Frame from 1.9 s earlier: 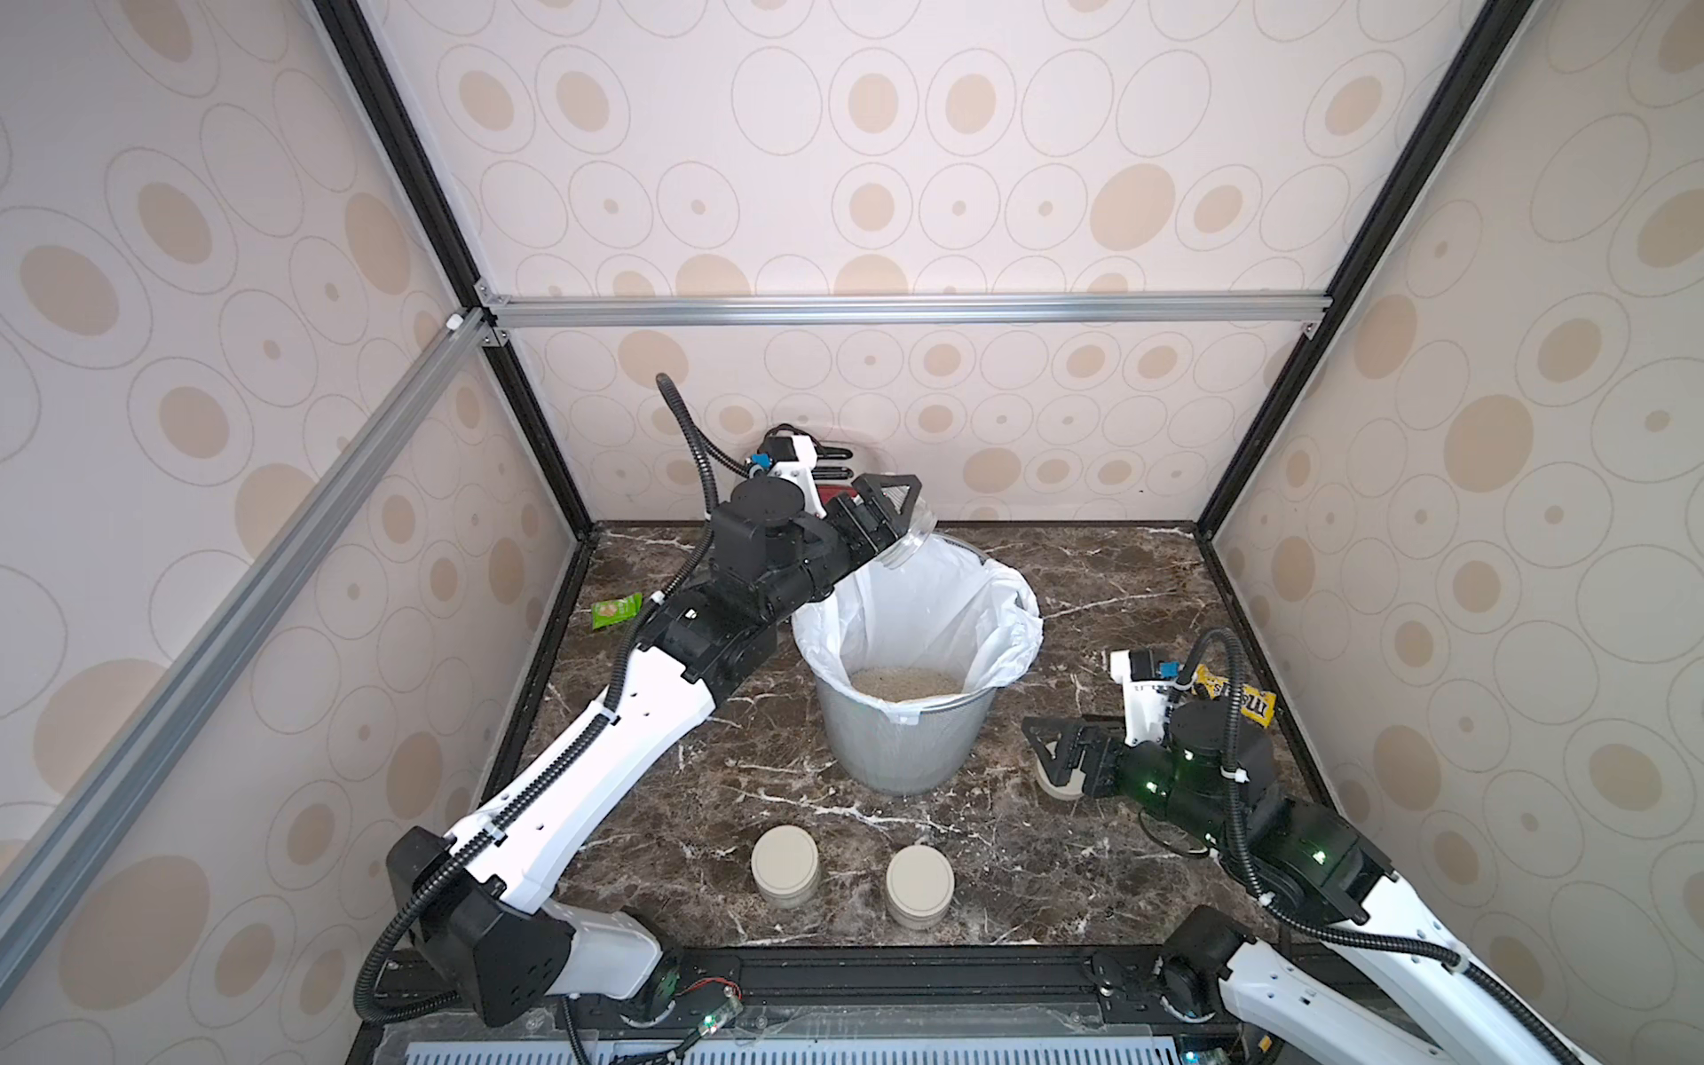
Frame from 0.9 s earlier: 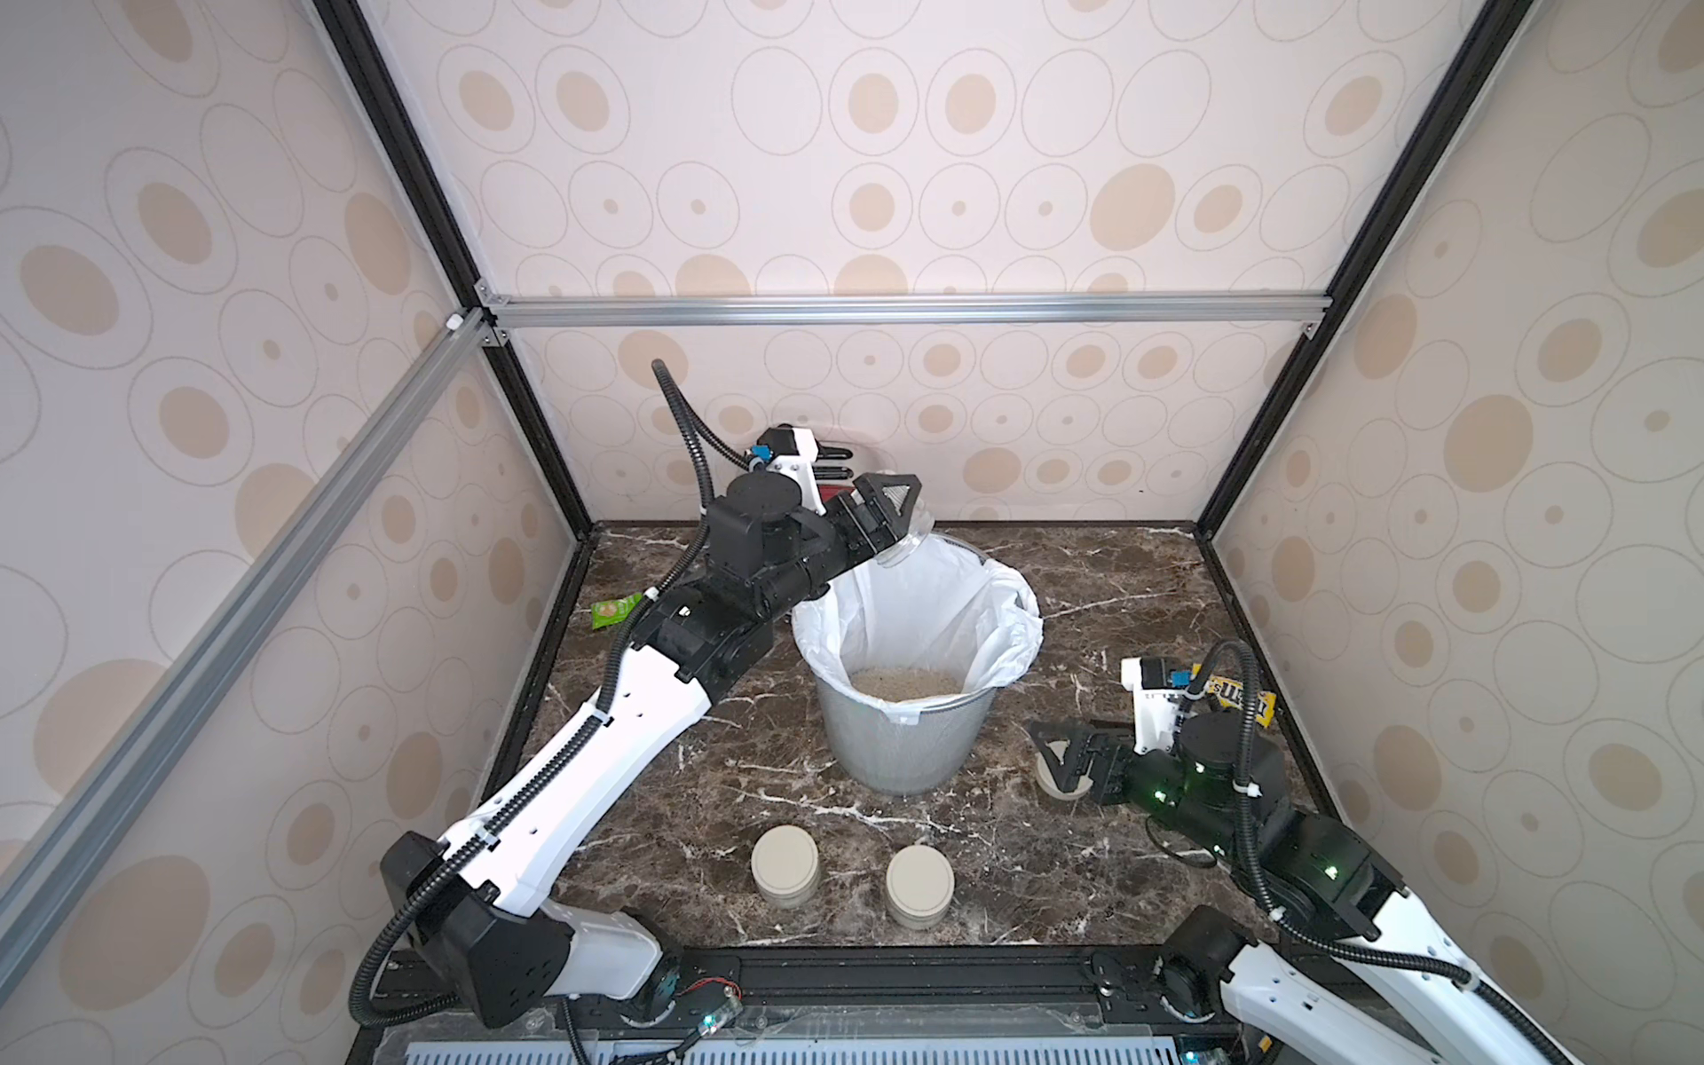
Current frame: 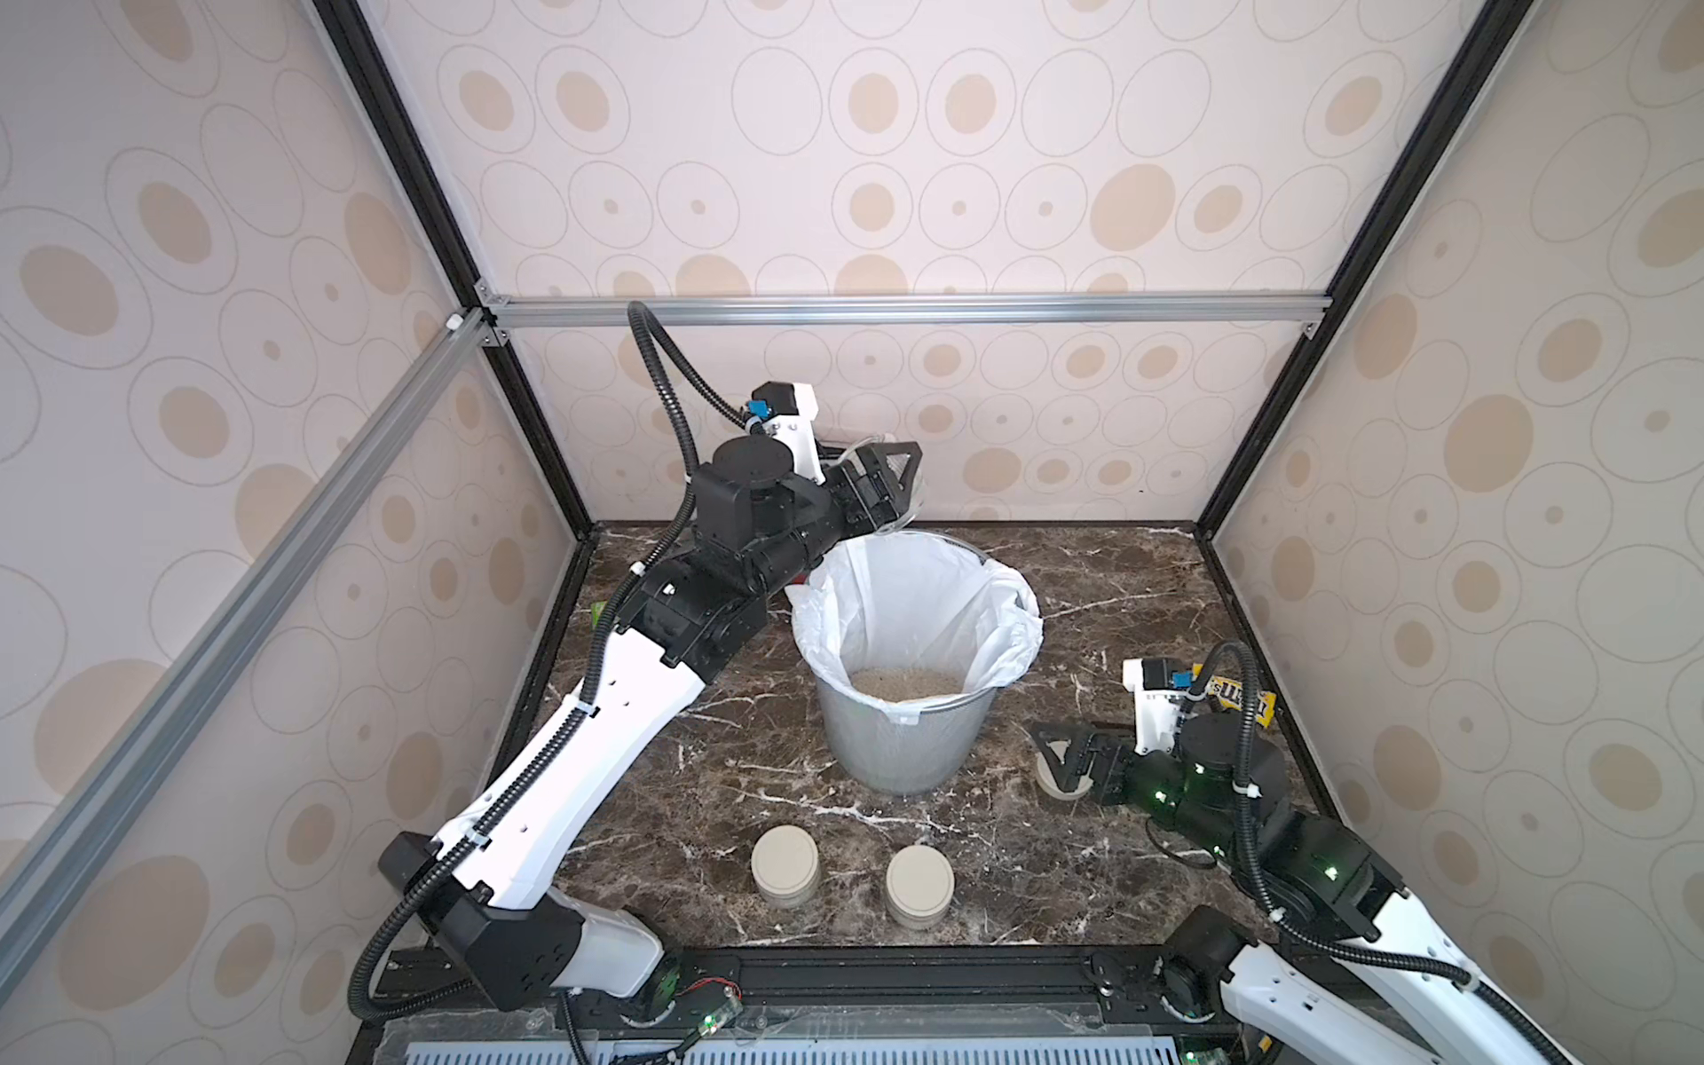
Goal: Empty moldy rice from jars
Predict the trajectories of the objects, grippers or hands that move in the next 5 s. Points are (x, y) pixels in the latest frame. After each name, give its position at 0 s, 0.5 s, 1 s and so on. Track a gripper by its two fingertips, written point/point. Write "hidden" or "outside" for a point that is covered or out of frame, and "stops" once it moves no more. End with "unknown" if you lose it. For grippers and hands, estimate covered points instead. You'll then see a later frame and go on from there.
empty clear glass jar: (881, 495) (887, 498) (911, 517) (911, 575) (919, 602) (895, 575) (919, 580) (905, 540) (912, 522) stops
robot's left gripper: (861, 471)/(914, 451) (864, 478)/(919, 463) (891, 493)/(955, 499) (887, 543)/(950, 565) (892, 564)/(953, 584) (878, 545)/(942, 562) (877, 535)/(943, 559) (879, 518)/(943, 518) (894, 516)/(939, 493) (892, 503)/(919, 470) (905, 505)/(926, 471)
robot's right gripper: (1037, 726)/(1092, 726) (1036, 726)/(1091, 726) (1034, 726)/(1089, 726) (1036, 727)/(1090, 727) (1036, 728)/(1091, 729) (1033, 729)/(1088, 731) (1031, 730)/(1086, 732) (1019, 690)/(1063, 681) (942, 591)/(960, 573) (931, 577)/(940, 563) (911, 550)/(916, 539)

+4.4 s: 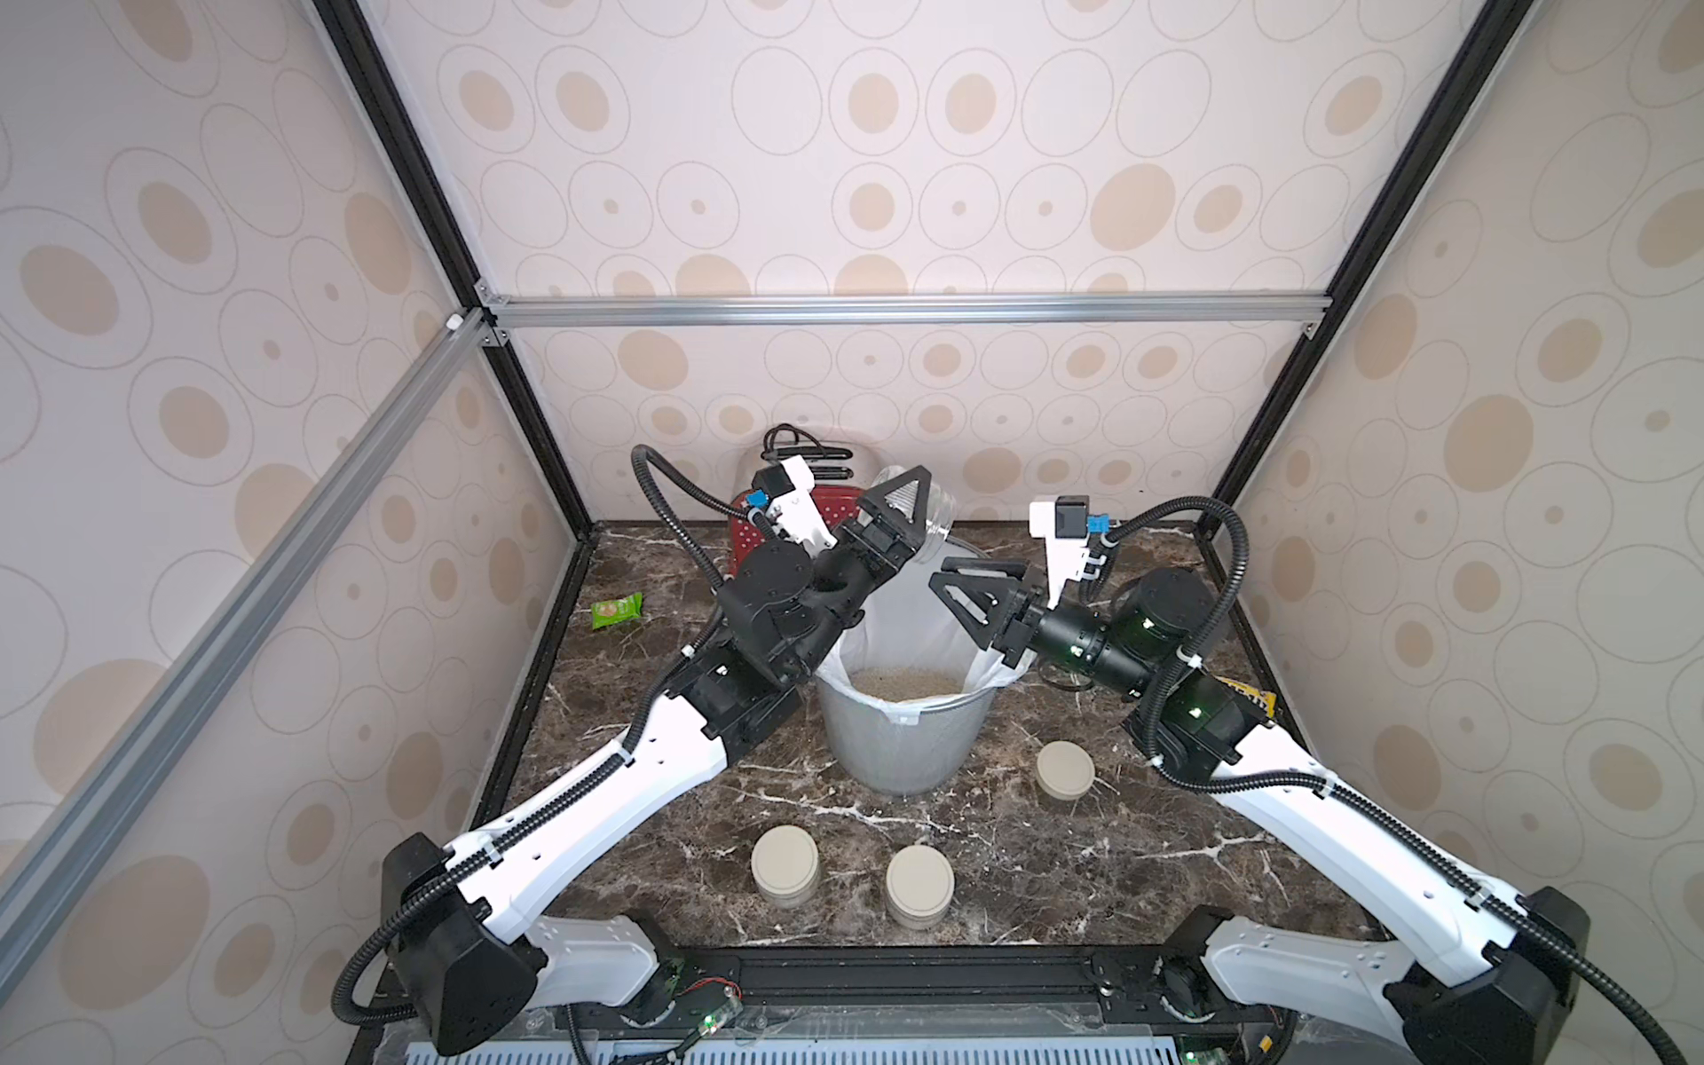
empty clear glass jar: (908, 514) (913, 513) (918, 511) (921, 522) (925, 529) (967, 522) (1110, 663) (1075, 746) (1049, 802) (1040, 813) (1038, 815)
robot's left gripper: (891, 504)/(920, 472) (902, 505)/(924, 471) (913, 504)/(929, 469) (905, 515)/(925, 474) (861, 521)/(885, 477) (762, 536)/(809, 499) (708, 573)/(768, 542) (699, 595)/(762, 564) (695, 607)/(758, 577) stops
robot's right gripper: (933, 580)/(943, 566) (914, 556)/(920, 544) (905, 536)/(906, 532) (901, 535)/(903, 532) (903, 538)/(905, 536) (938, 530)/(941, 528) (1079, 661)/(1084, 660) (1042, 787)/(1046, 787) (1020, 805)/(1024, 805) stops

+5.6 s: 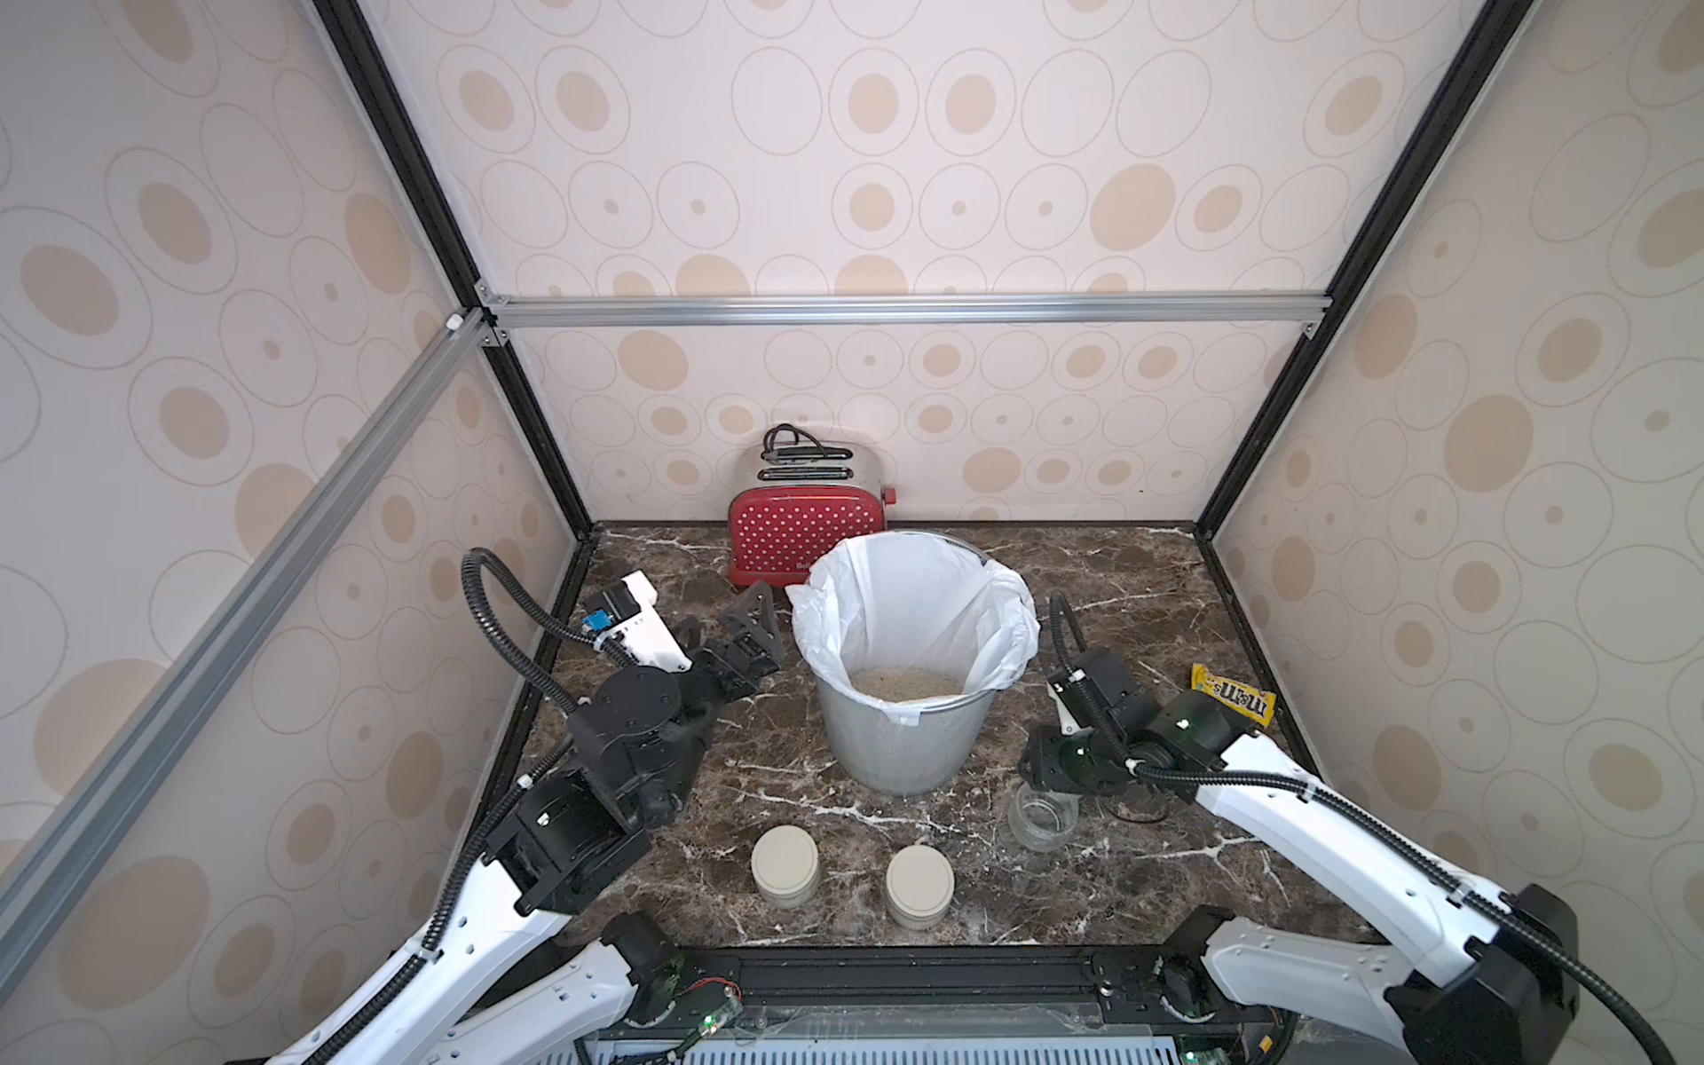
rice jar with beige lid: (919, 887) (919, 887) (919, 887) (919, 887) (919, 887) (919, 887) (922, 883) (917, 865) (915, 800) (924, 669) (927, 572)
robot's left gripper: (703, 618)/(765, 587) (703, 619)/(766, 588) (700, 621)/(763, 588) (698, 622)/(761, 589) (699, 622)/(761, 589) (700, 625)/(762, 591) (699, 628)/(761, 595) (698, 627)/(762, 596) (697, 601)/(777, 593) (760, 543)/(840, 597) (840, 564)/(885, 645)
robot's right gripper: (1022, 767)/(1055, 771) (1017, 808)/(1069, 796) (935, 914)/(978, 850) (890, 915)/(925, 843) (885, 926)/(918, 855) (901, 926)/(931, 863) (905, 921)/(933, 865) (890, 889)/(921, 829) (891, 865)/(918, 799) (903, 686)/(934, 636) (909, 584)/(943, 548)

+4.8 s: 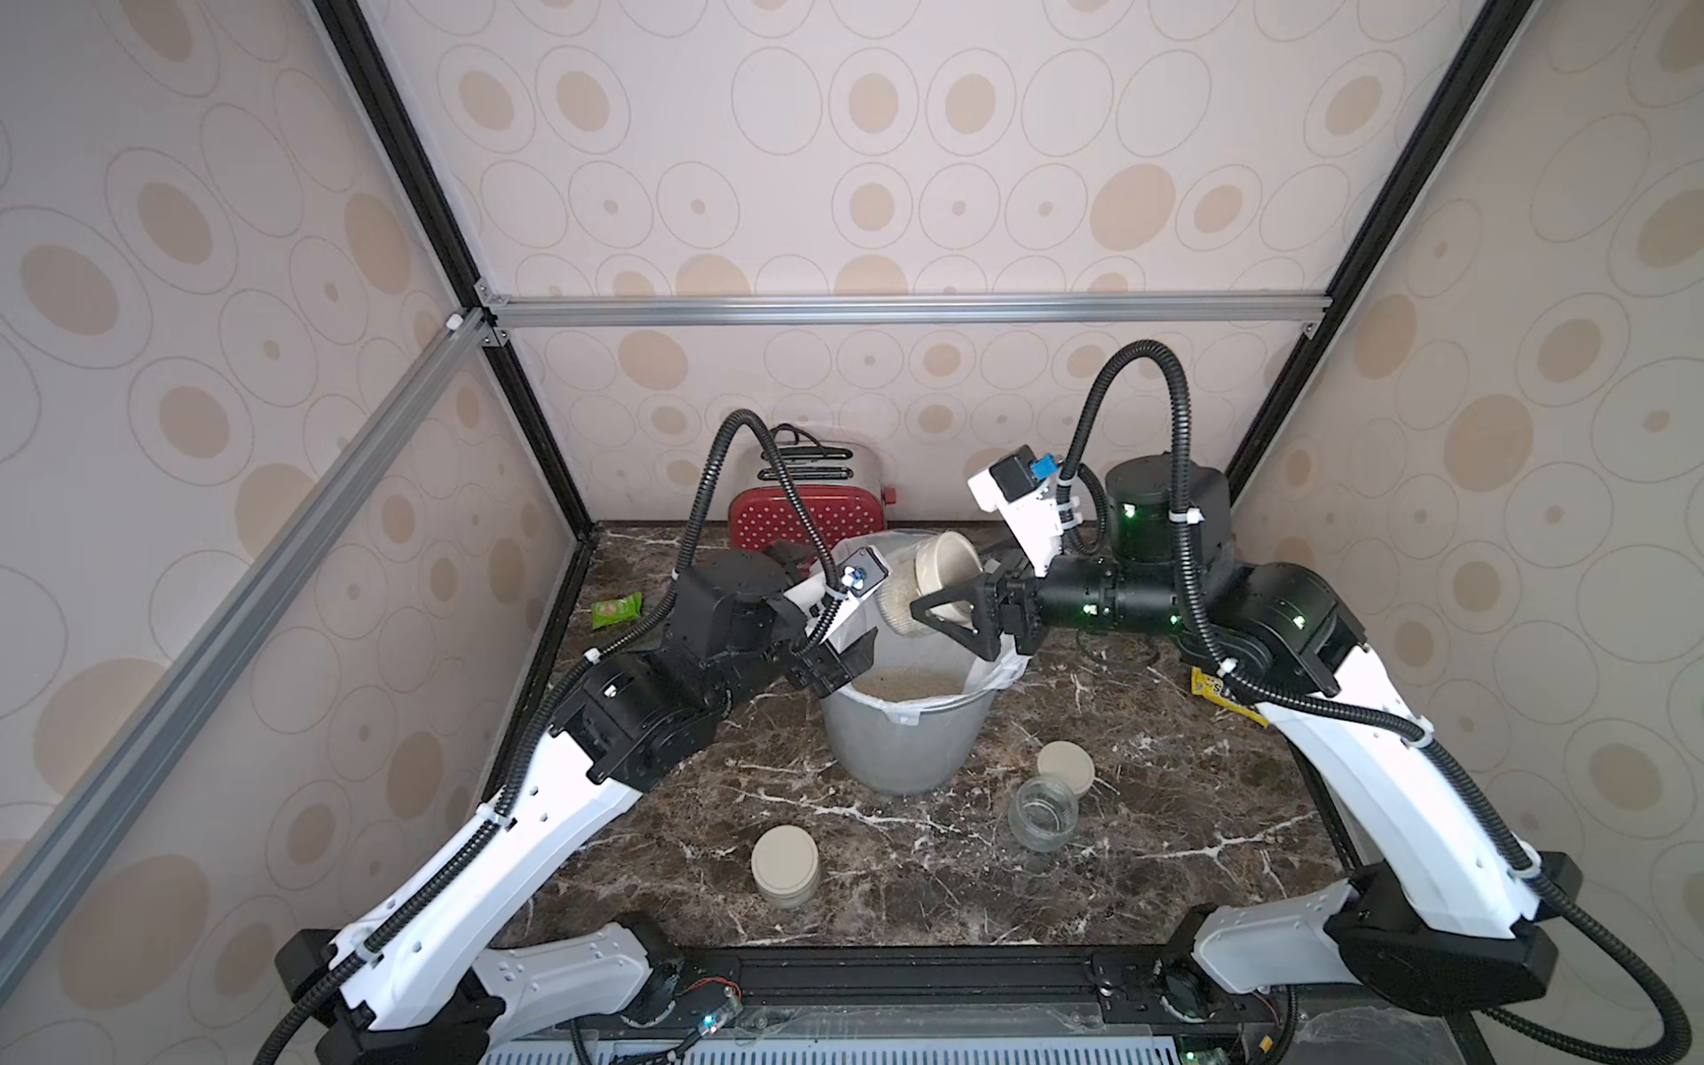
robot's left gripper: (820, 557)/(874, 630) (864, 566)/(905, 653) (894, 557)/(933, 646) (907, 561)/(940, 633) (910, 561)/(946, 631) (904, 561)/(948, 624) (917, 554)/(962, 615) (918, 555)/(963, 614) (936, 553)/(974, 616) (949, 565)/(975, 633) (949, 582)/(976, 649)
robot's right gripper: (910, 605)/(945, 566) (901, 594)/(931, 560) (892, 608)/(917, 576) (895, 612)/(920, 582) (895, 608)/(922, 578) (919, 608)/(955, 570) (907, 582)/(941, 546) (900, 575)/(926, 545) (911, 581)/(918, 533) (925, 603)/(905, 539) (916, 615)/(904, 541)

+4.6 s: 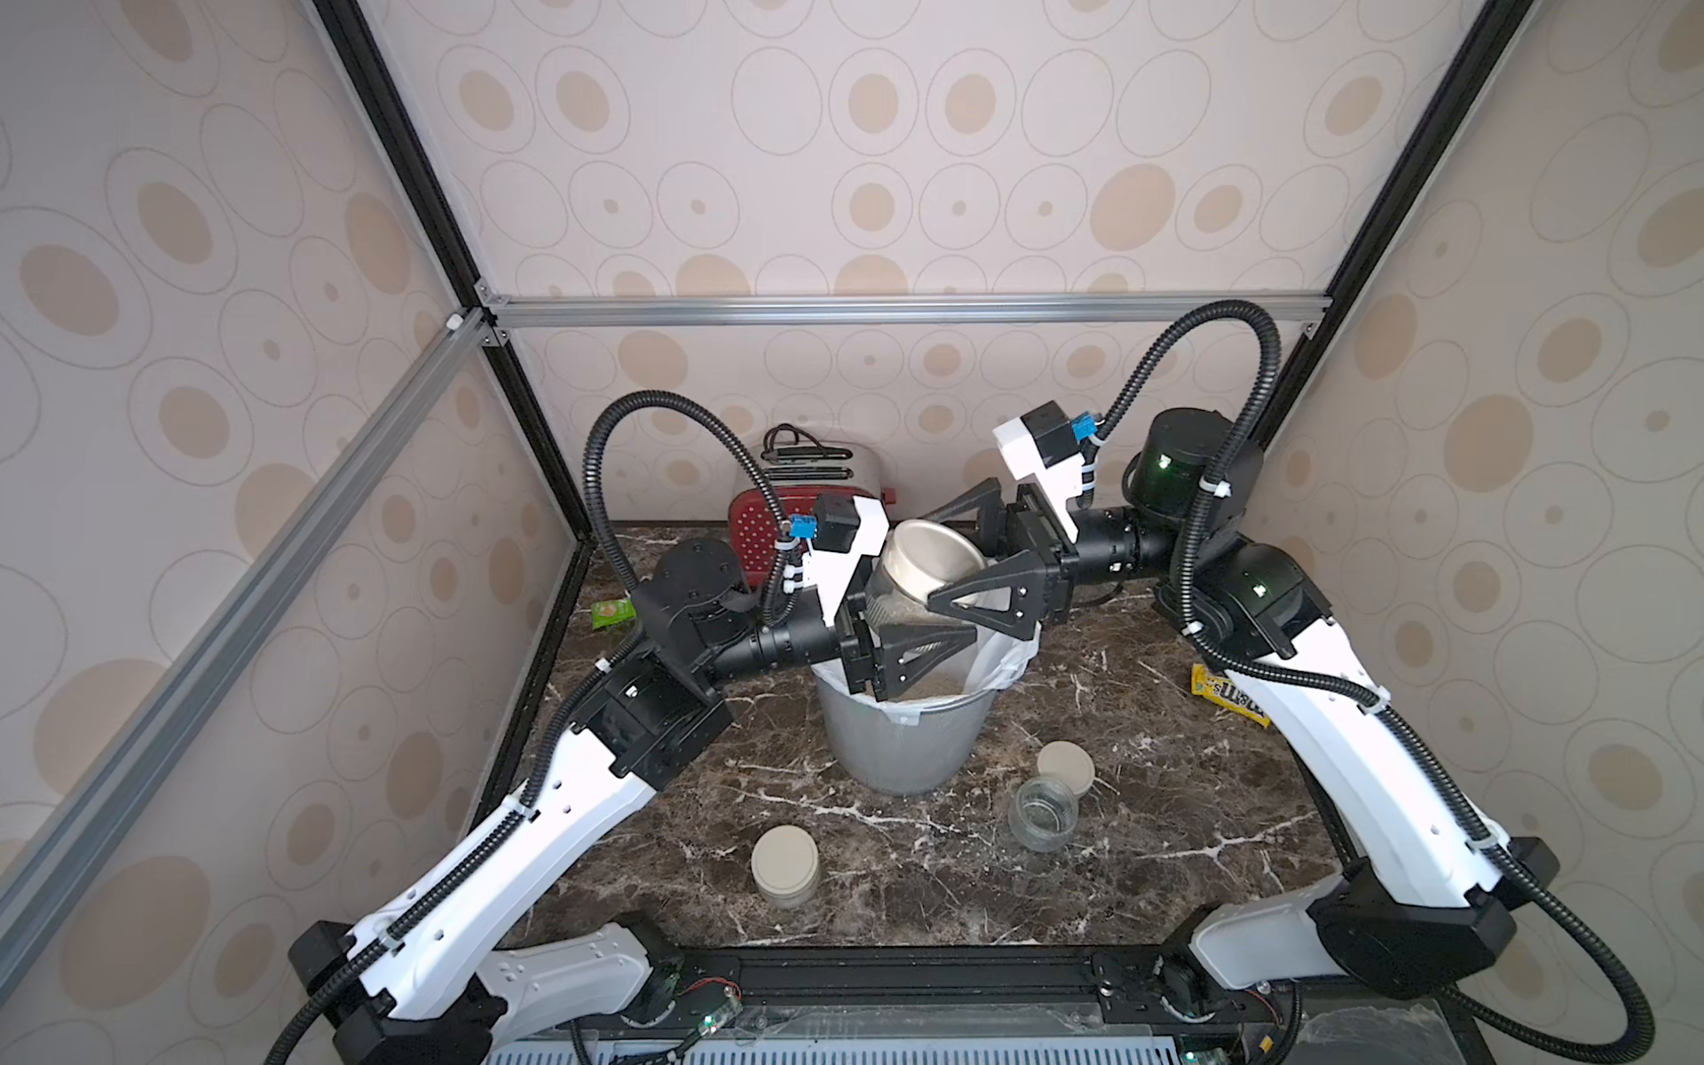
robot's right gripper: (924, 605)/(905, 541) (916, 613)/(906, 540) (922, 610)/(926, 539) (928, 621)/(930, 554) (935, 597)/(958, 543) (915, 603)/(953, 557) (889, 607)/(931, 568) (886, 606)/(918, 567) (902, 611)/(908, 557) (903, 632)/(900, 557) (910, 628)/(914, 551)

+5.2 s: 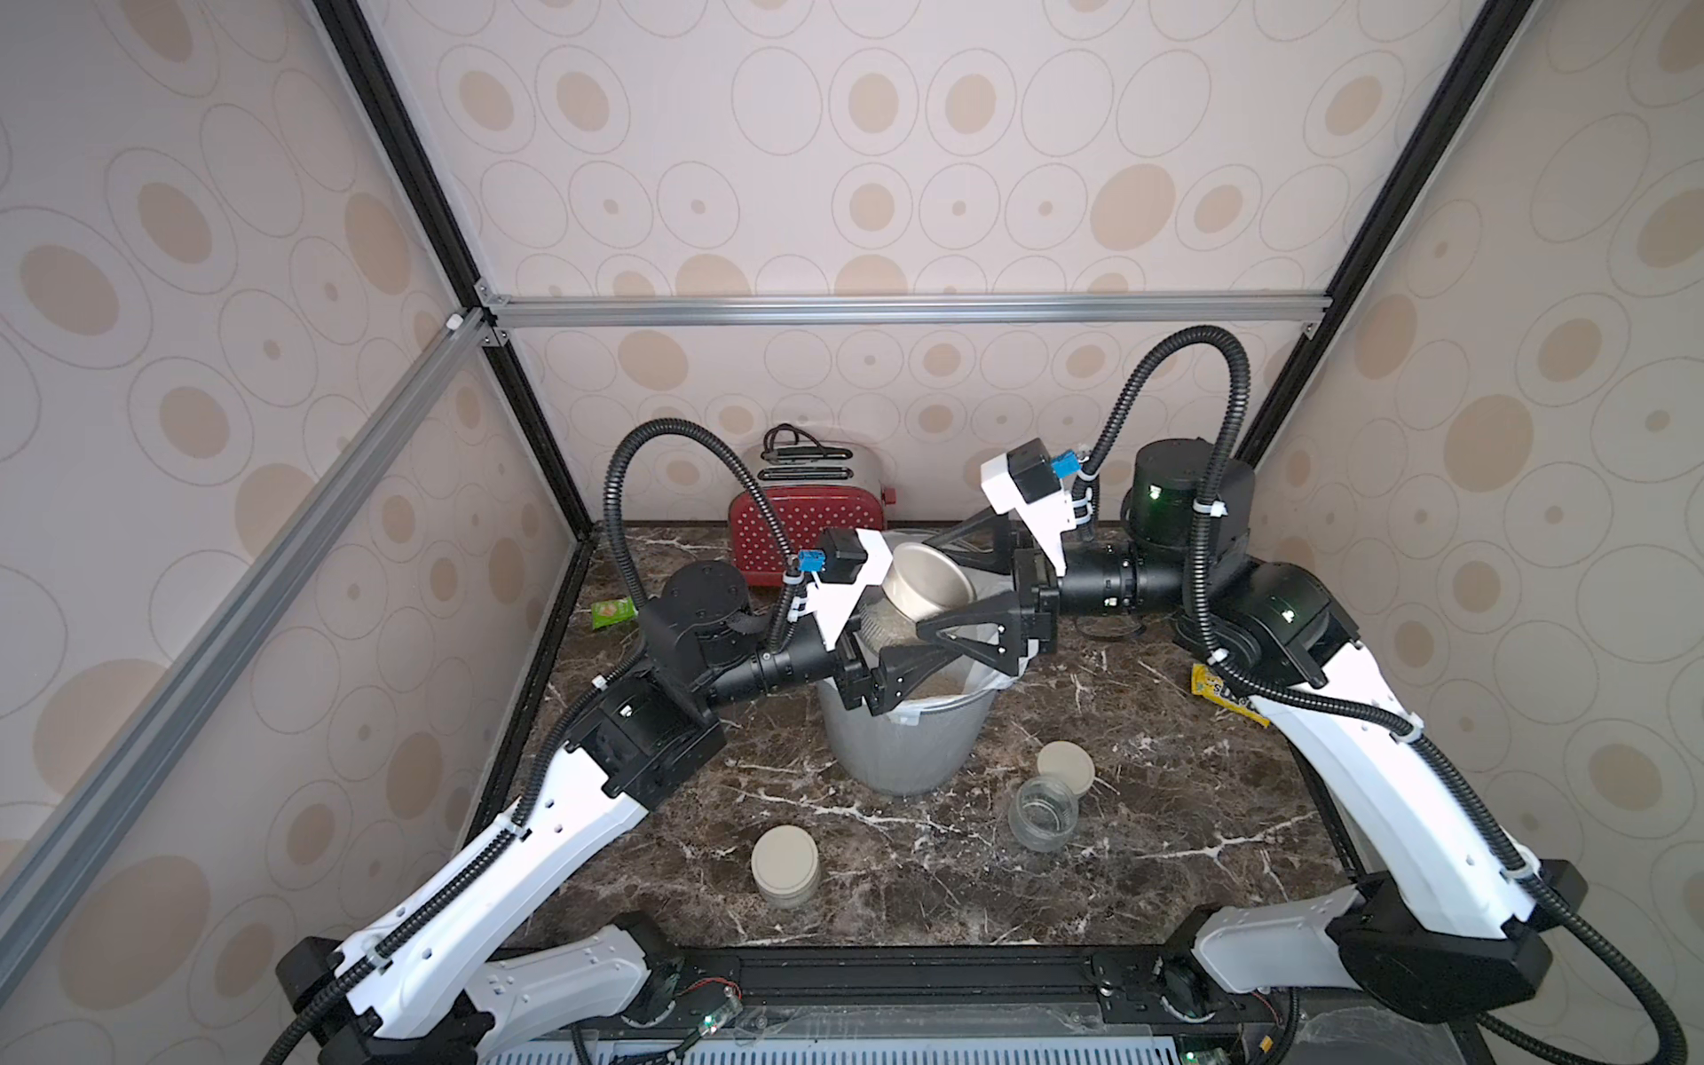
robot's right gripper: (914, 629)/(919, 551) (922, 589)/(946, 535) (935, 575)/(973, 543) (901, 597)/(941, 564) (895, 604)/(926, 575) (904, 610)/(910, 562) (911, 605)/(895, 548) (914, 611)/(895, 547) (916, 623)/(893, 544) (918, 565)/(933, 507) (955, 594)/(991, 553)

